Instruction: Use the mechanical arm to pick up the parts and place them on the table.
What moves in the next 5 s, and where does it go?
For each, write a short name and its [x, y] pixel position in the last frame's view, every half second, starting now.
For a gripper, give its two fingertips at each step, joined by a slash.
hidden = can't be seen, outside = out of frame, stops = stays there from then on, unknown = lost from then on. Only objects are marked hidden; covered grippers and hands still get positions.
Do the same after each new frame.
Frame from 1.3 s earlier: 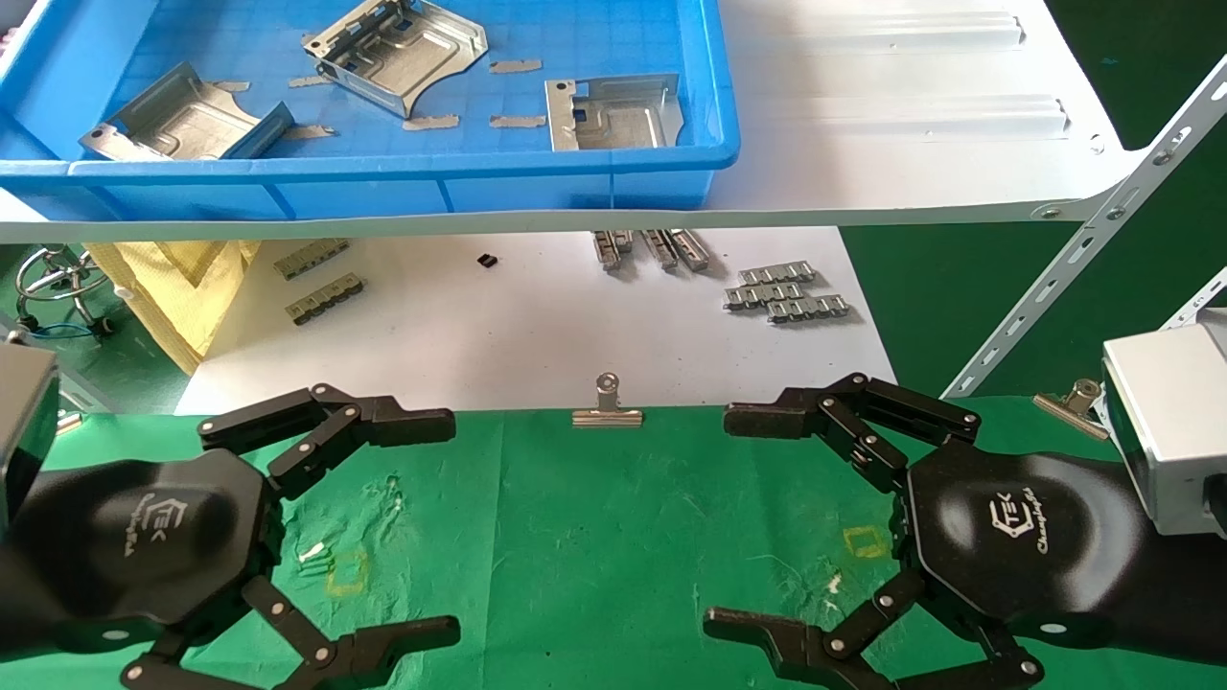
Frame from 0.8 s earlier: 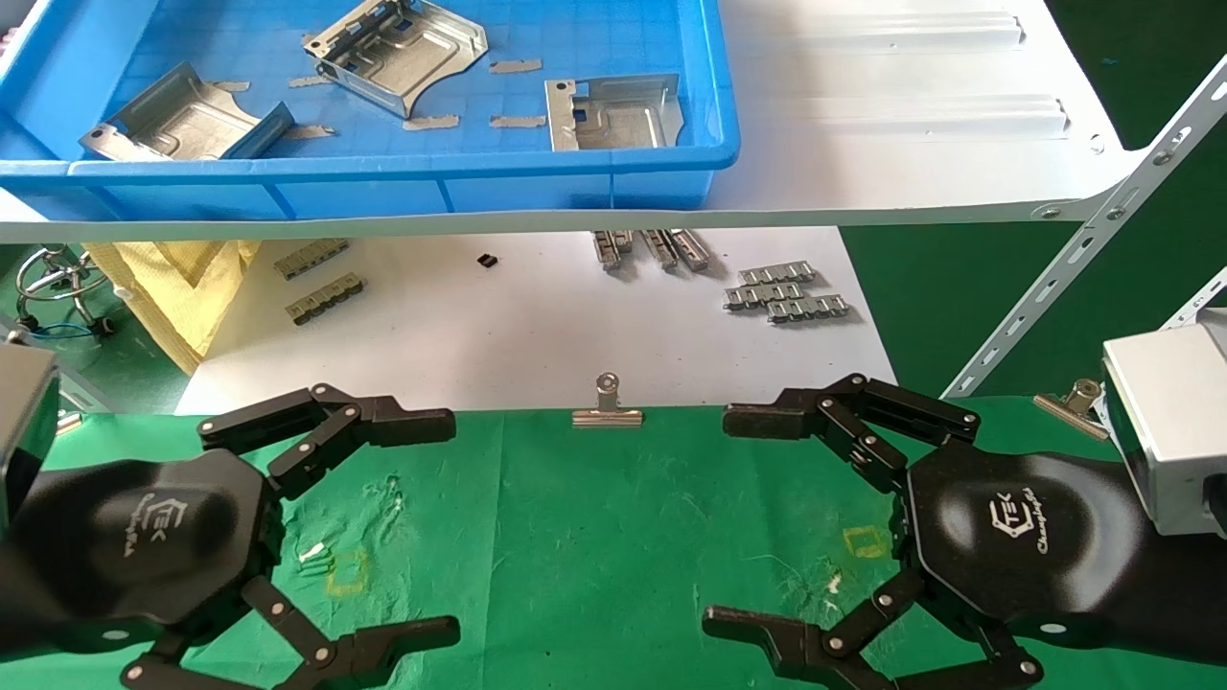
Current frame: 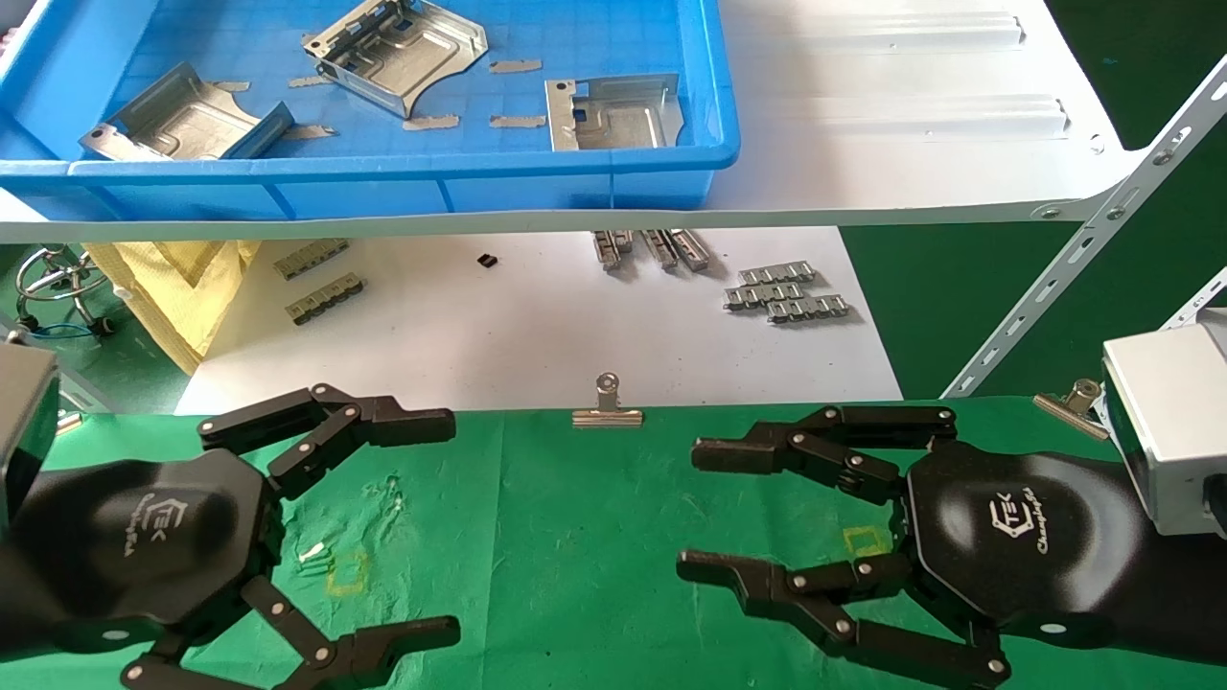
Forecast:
silver stamped metal bracket: [397, 50] [397, 50] [397, 50] [397, 50] [396, 47] [394, 43] [393, 40] [419, 56] [397, 286] [363, 446] [355, 498]
robot's left gripper: [479, 613]/[472, 442] [479, 474]/[461, 327] [457, 69]/outside [412, 34]/outside [402, 42]/outside [387, 32]/[347, 7] [378, 3]/outside outside [399, 155]/[394, 136] [366, 488]/[368, 473] [362, 525]/[364, 510]
robot's right gripper: [799, 551]/[797, 445] [786, 514]/[785, 473] [783, 497]/[783, 488] [783, 497]/[783, 489] [783, 497]/[783, 489] [783, 497]/[783, 489] [783, 497]/[783, 489] [785, 511]/[785, 476] [797, 547]/[795, 447] [815, 577]/[810, 428] [821, 585]/[814, 424]

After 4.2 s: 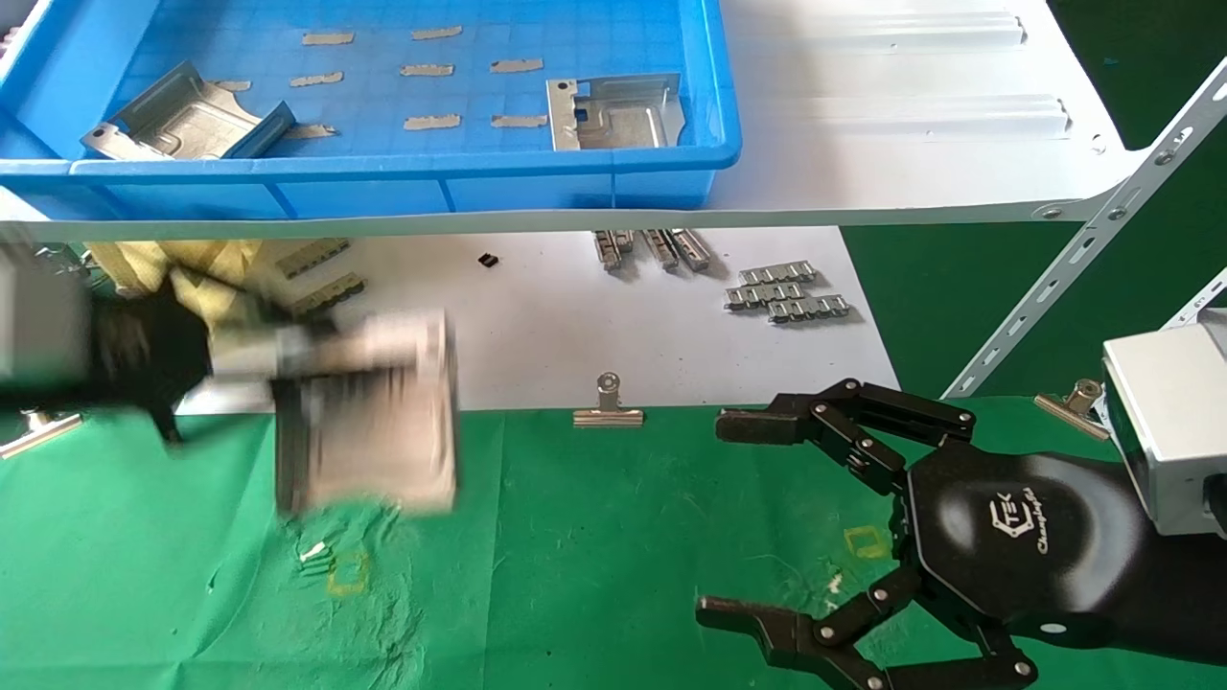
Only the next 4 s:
silver stamped metal bracket: [368, 414] [360, 467] [352, 519] [345, 562] stops
robot's left gripper: [390, 318]/[388, 301] [362, 530]/[364, 516] [365, 509]/[366, 491] [379, 482]/[374, 437] [383, 501]/[369, 423] [407, 502]/[390, 406] [435, 506]/[417, 398] [457, 532]/[443, 405] [476, 601]/[468, 437]
robot's right gripper: [805, 562]/[802, 437] [819, 582]/[813, 425] stops

